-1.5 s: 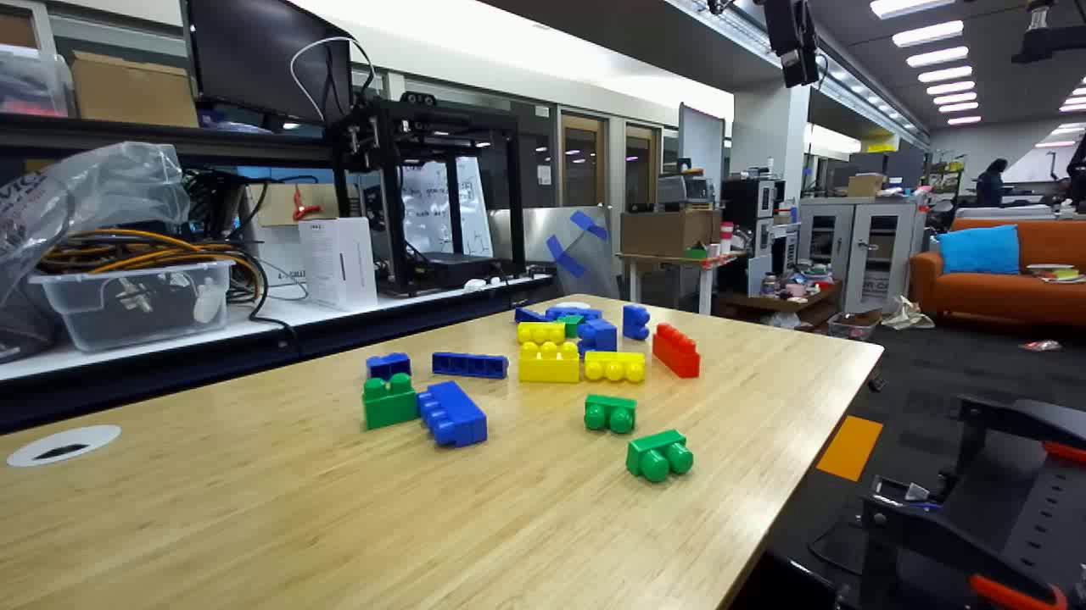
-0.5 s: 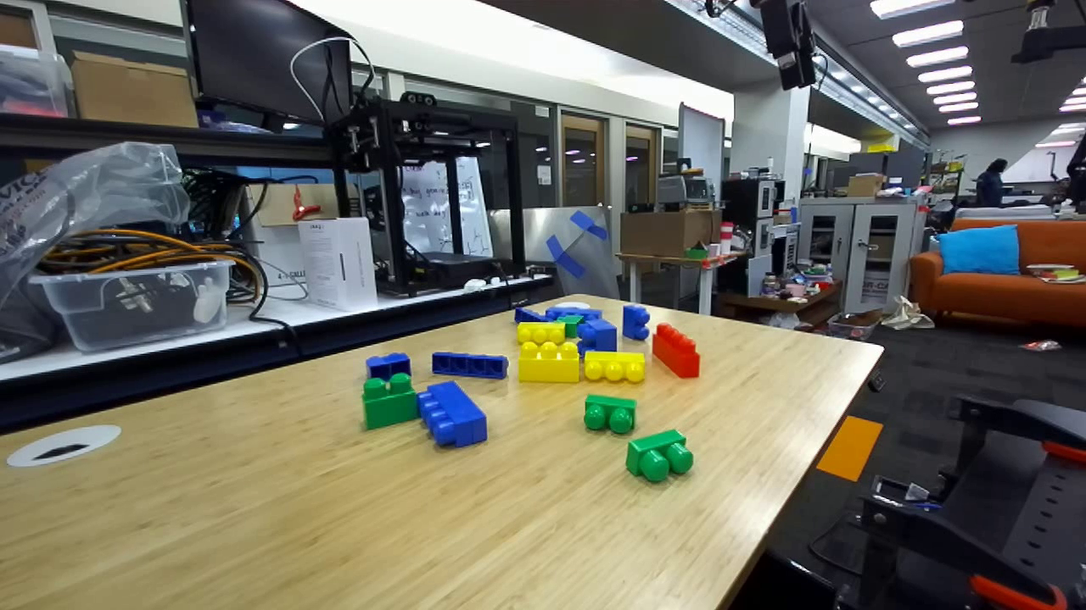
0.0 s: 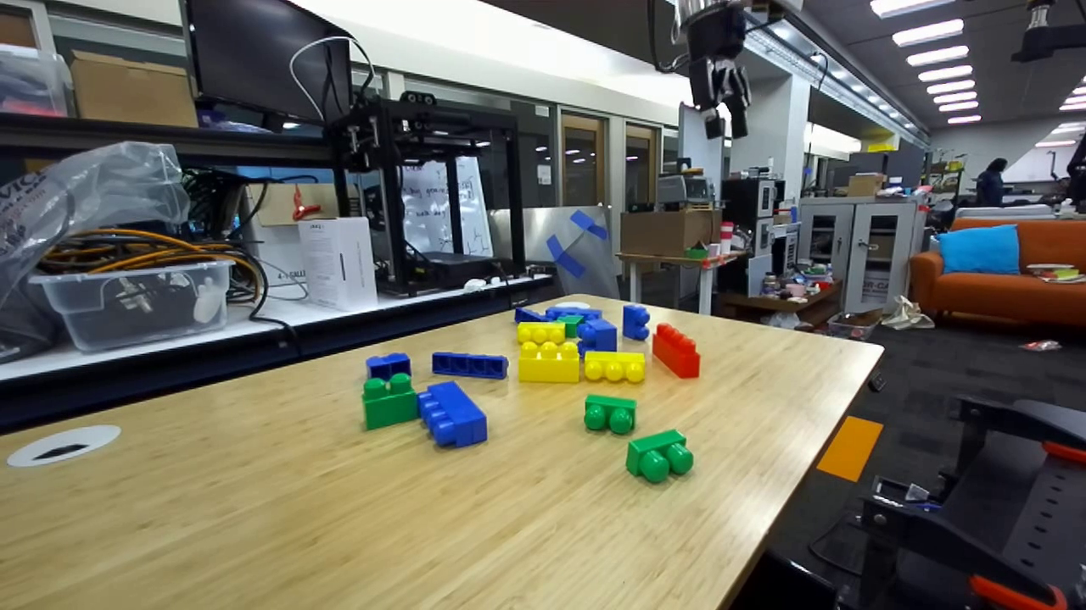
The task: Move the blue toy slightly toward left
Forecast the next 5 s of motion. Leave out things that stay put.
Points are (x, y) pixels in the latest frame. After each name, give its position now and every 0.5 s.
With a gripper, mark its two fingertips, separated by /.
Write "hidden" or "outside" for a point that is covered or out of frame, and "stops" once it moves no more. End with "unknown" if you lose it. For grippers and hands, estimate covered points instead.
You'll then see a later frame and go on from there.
gripper: (738, 138)/(716, 138) (683, 204)/(651, 204) (677, 236)/(644, 238) (676, 242)/(642, 244) (670, 271)/(636, 275) (664, 288)/(631, 293) (658, 297)/(624, 303) (655, 297)/(622, 303) (655, 310)/(622, 316) (654, 317)/(621, 323) (651, 320)/(629, 324)

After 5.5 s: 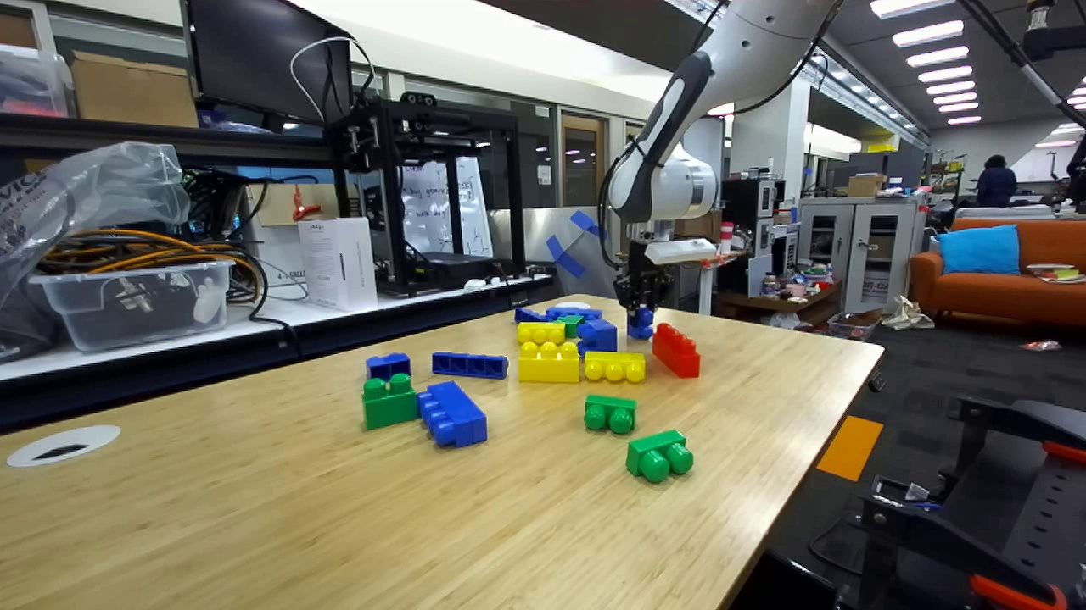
small blue toy block: (640, 322) (638, 284) (633, 256) (641, 281) (643, 296) (642, 306) (644, 318) (653, 330) (662, 330) (667, 330) (671, 329)
gripper: (647, 321)/(634, 324) (644, 280)/(632, 282) (641, 259)/(629, 259) (655, 285)/(642, 285) (641, 309)/(627, 309) (648, 312)/(632, 313) (653, 319)/(638, 320) (662, 331)/(646, 332) (672, 329)/(657, 331) (677, 337)/(662, 340) (688, 330)/(674, 335)

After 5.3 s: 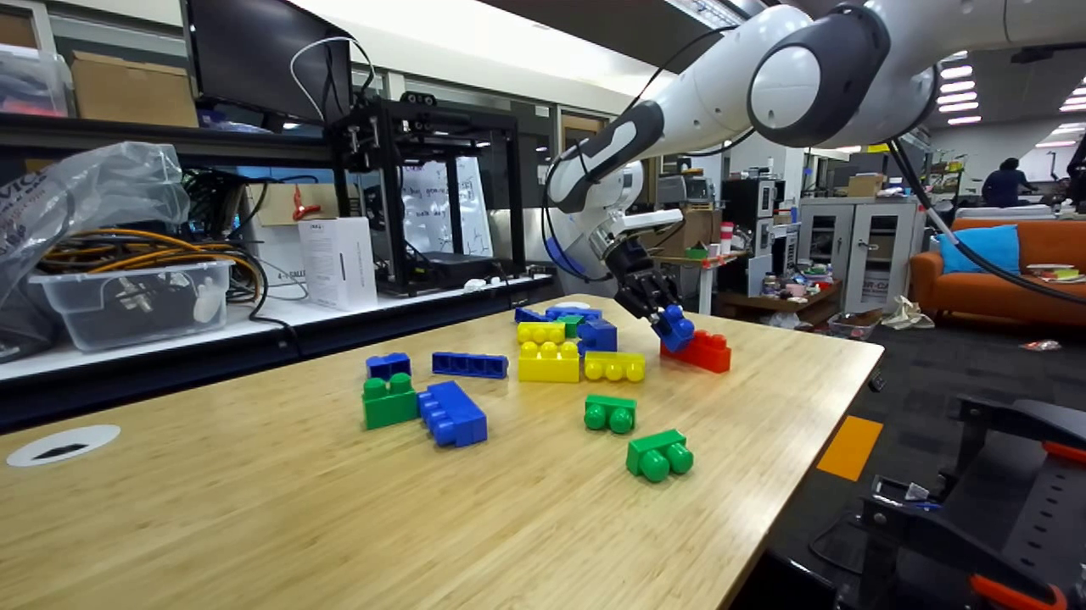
small blue toy block: (674, 329) (672, 331) (670, 333) (672, 341) (678, 350) stops
gripper: (682, 328)/(669, 332) (672, 321)/(659, 325) (678, 333)/(665, 336) (680, 341)/(667, 344) (686, 349)/(673, 352) (691, 353)/(678, 357) (696, 352)/(675, 360) (689, 336)/(657, 349) (651, 279)/(621, 291) (621, 216)/(591, 226) (599, 217)/(572, 225)

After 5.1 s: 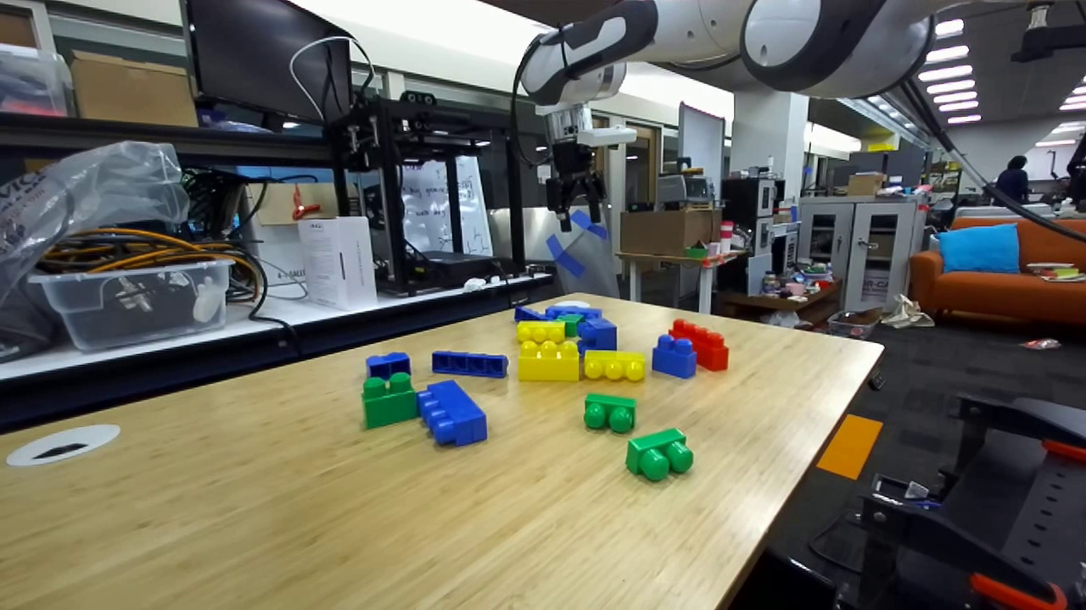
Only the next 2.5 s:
gripper: (595, 222)/(569, 231) (612, 236)/(590, 246) (644, 235)/(626, 245) (643, 236)/(624, 245) (614, 233)/(596, 245) (596, 228)/(578, 241)

